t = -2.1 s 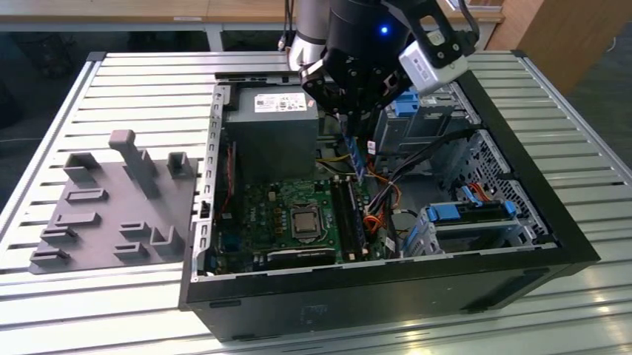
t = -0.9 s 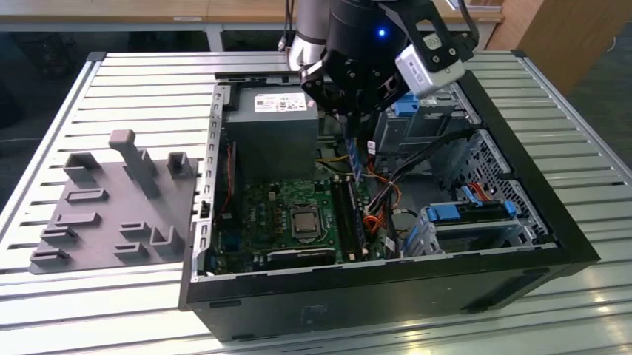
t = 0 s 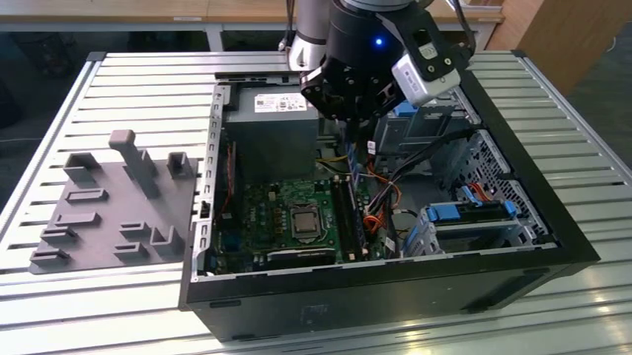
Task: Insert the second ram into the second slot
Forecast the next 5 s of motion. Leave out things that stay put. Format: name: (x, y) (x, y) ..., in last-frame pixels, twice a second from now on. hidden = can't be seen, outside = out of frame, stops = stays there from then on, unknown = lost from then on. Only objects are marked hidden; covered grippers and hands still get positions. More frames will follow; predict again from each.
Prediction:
blue RAM stick: (351, 153) (350, 156) (350, 159) (350, 162) (350, 163) (349, 164) (349, 165) (349, 165) stops

